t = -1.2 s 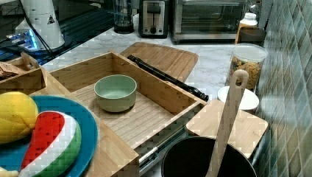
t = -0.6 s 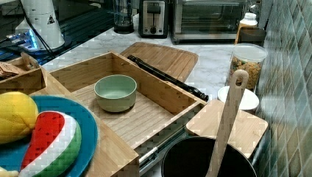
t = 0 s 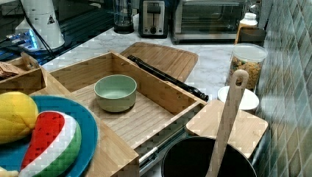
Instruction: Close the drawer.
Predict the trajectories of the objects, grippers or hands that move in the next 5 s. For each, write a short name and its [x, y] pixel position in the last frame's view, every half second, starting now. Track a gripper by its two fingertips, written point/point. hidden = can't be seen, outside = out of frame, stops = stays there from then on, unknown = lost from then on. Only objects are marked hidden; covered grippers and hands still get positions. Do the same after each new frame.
wooden drawer with black handle: [124, 102] [124, 102] [124, 102] [124, 102] [124, 102] [124, 102] [120, 104] [105, 110] [83, 121] [54, 134] [49, 137]
green bowl: [116, 93] [116, 93] [116, 93] [116, 93] [116, 93] [115, 93] [111, 95] [96, 101] [74, 111] hidden hidden
black robot gripper: outside outside outside [185, 56]/[188, 57] [179, 71]/[182, 72] [168, 81]/[171, 82] [165, 81]/[168, 83] [153, 87]/[156, 88] [134, 95]/[137, 97] [111, 109]/[113, 111] [106, 112]/[109, 114]

